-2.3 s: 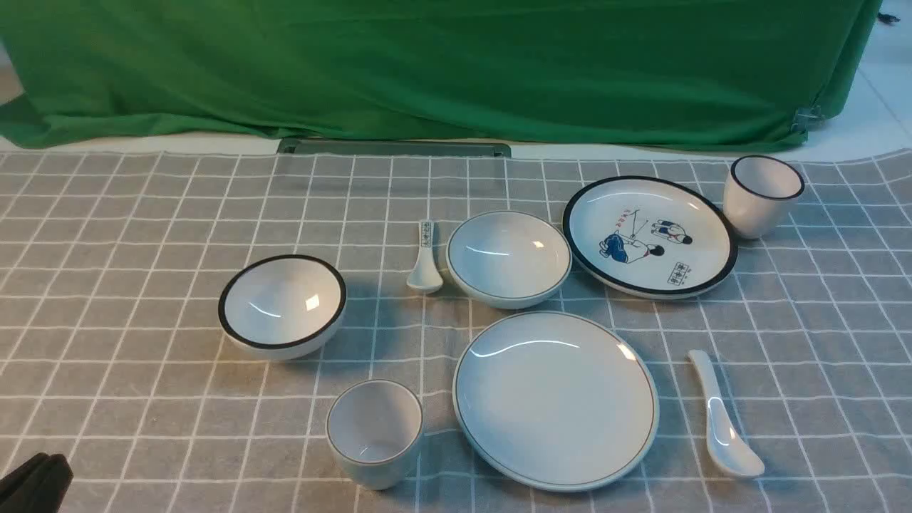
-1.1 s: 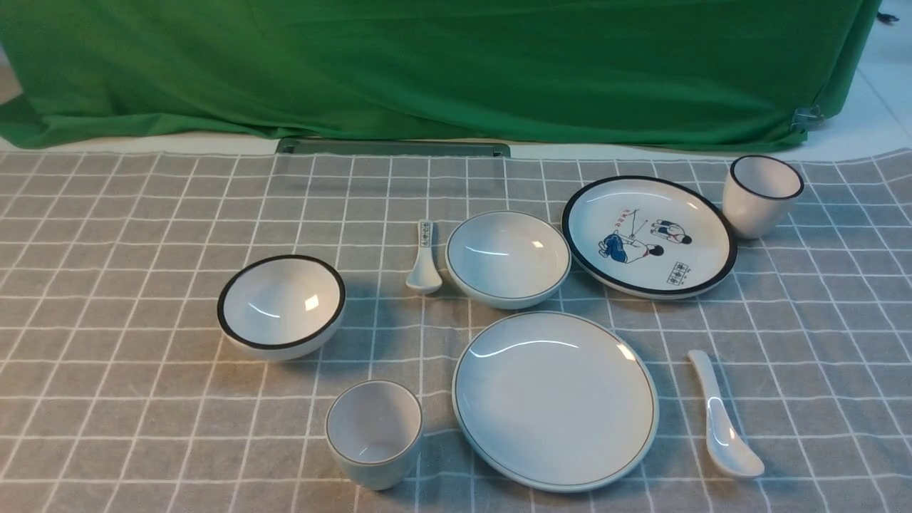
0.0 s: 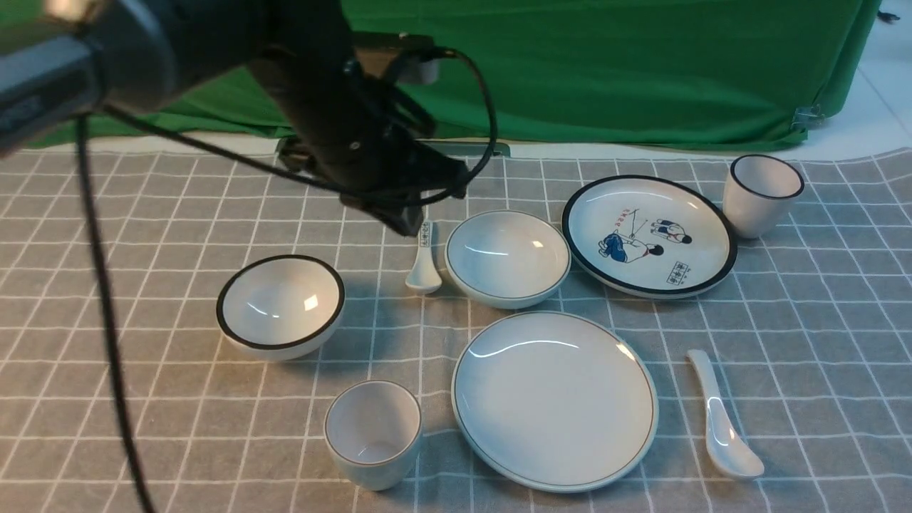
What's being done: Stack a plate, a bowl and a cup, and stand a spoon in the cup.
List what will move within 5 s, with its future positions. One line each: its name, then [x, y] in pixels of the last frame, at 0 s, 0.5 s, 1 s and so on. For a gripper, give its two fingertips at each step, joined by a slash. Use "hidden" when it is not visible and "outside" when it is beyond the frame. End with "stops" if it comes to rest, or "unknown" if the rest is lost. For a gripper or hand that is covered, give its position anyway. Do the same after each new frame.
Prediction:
white bowl with thin rim: [509, 259] [509, 259] [507, 241] [545, 302] [572, 366] [573, 376] stops
white cup with thin rim: [375, 433] [375, 433] [375, 433] [375, 433] [375, 433] [375, 433] [375, 433] [402, 412] [508, 350] [567, 338] [568, 353]
robot's left gripper: [409, 224]/[409, 224] [444, 217]/[469, 221] [456, 249]/[461, 249] [481, 203]/[484, 203] [519, 344]/[523, 345] [457, 323]/[485, 333] [338, 350]/[350, 353] [331, 420]/[380, 434] [484, 251]/[488, 252] [528, 330]/[536, 333] [509, 299]/[545, 312]
robot's right gripper: outside outside outside outside outside outside outside outside outside outside [903, 412]/outside

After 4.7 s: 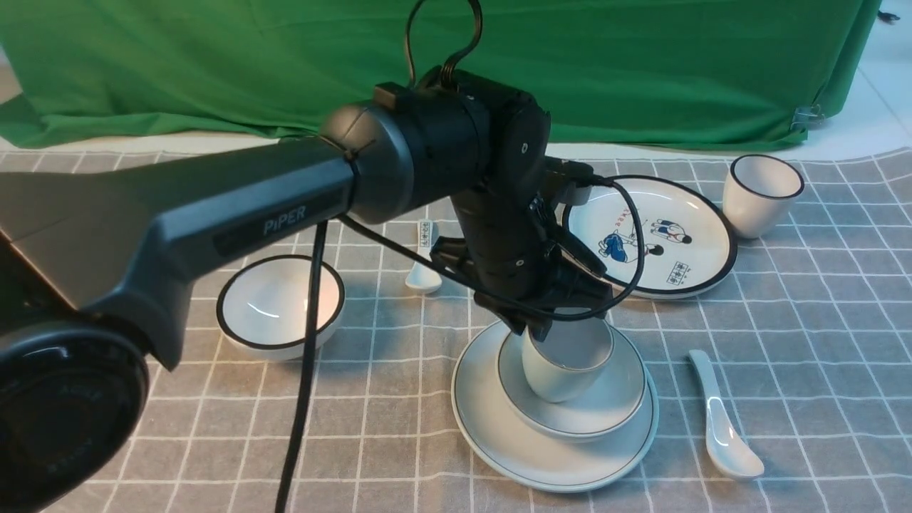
large plain white spoon: [724, 418] [724, 418] [724, 418] [741, 420] [630, 208] [568, 270] [559, 309] stops
robot's left gripper: [524, 324]/[546, 332] [499, 242]/[516, 248] [310, 300]/[311, 301] [154, 426]/[156, 427] [122, 401]/[123, 402] [120, 391]/[122, 391] [115, 384]/[116, 384] [101, 382]/[103, 382] [58, 373]/[59, 373] outside outside
robot's right gripper: outside [852, 363]/[861, 362] [693, 340]/[740, 334] [678, 357]/[694, 354] [612, 114]/[634, 108] [545, 198]/[565, 190] [527, 251]/[560, 236] [734, 230]/[738, 228] outside outside outside

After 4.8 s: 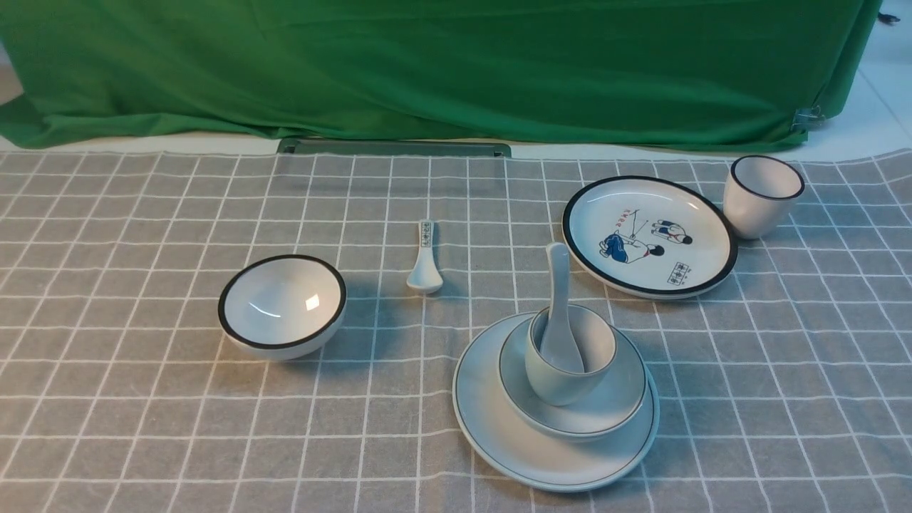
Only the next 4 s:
robot's left gripper: outside outside [17, 459]/[19, 459] [18, 468]/[21, 468] stops

